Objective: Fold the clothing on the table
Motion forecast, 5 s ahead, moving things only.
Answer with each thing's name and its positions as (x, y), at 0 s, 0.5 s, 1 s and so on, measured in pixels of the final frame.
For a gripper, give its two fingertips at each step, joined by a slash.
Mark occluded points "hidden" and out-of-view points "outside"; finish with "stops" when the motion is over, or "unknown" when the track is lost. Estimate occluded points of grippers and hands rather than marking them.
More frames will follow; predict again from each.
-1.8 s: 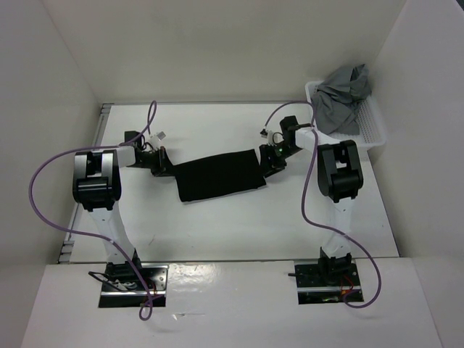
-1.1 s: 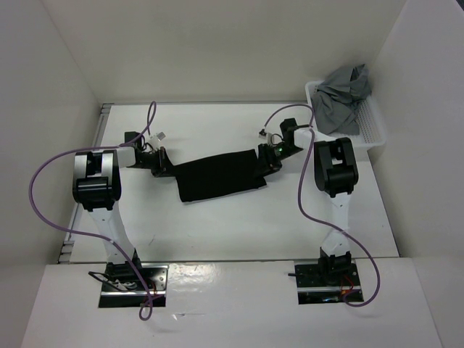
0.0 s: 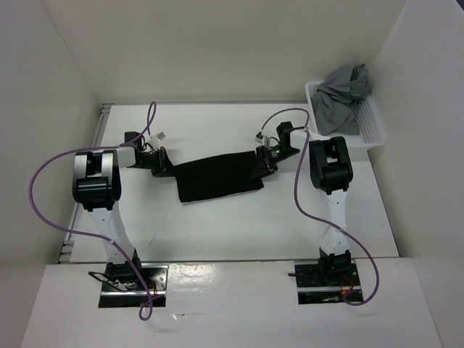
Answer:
black cloth garment: (218, 176) (217, 177) (215, 177) (214, 176) (212, 177) (211, 178) stops
robot's left gripper: (180, 174)/(180, 174) (180, 174)/(180, 174) (185, 176)/(185, 176) (188, 176)/(188, 176) stops
robot's right gripper: (250, 179)/(253, 179) (251, 179)/(251, 179) (261, 167)/(261, 167) (242, 161)/(242, 161) (226, 172)/(226, 172) (220, 177)/(220, 177) (215, 179)/(215, 179) (212, 180)/(212, 180) (209, 183)/(209, 183) (203, 182)/(204, 180) (190, 196)/(193, 190)

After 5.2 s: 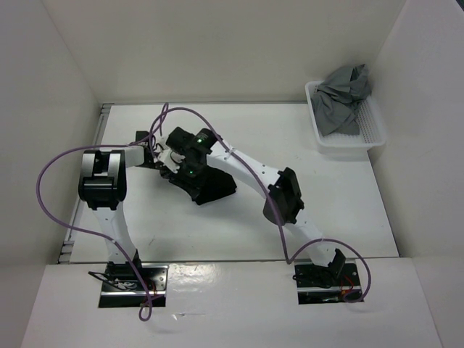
black cloth garment: (209, 179) (209, 179) (209, 178) (207, 180) (204, 182) (208, 188) (221, 197) (232, 204) stops
robot's left gripper: (187, 177)/(188, 177) (155, 159)/(167, 158) (205, 143)/(211, 146) (211, 169)/(213, 169) (197, 184)/(199, 180) (205, 192)/(209, 190) (227, 200)/(233, 205) (153, 134)/(174, 148) (94, 172)/(123, 171) stops
robot's right gripper: (193, 197)/(197, 188) (250, 185)/(258, 171) (284, 184)/(301, 171) (288, 188)/(306, 177) (288, 190)/(306, 180) (292, 186)/(311, 176) (300, 180)/(323, 172) (322, 165)/(350, 160) (336, 162)/(365, 164) stops

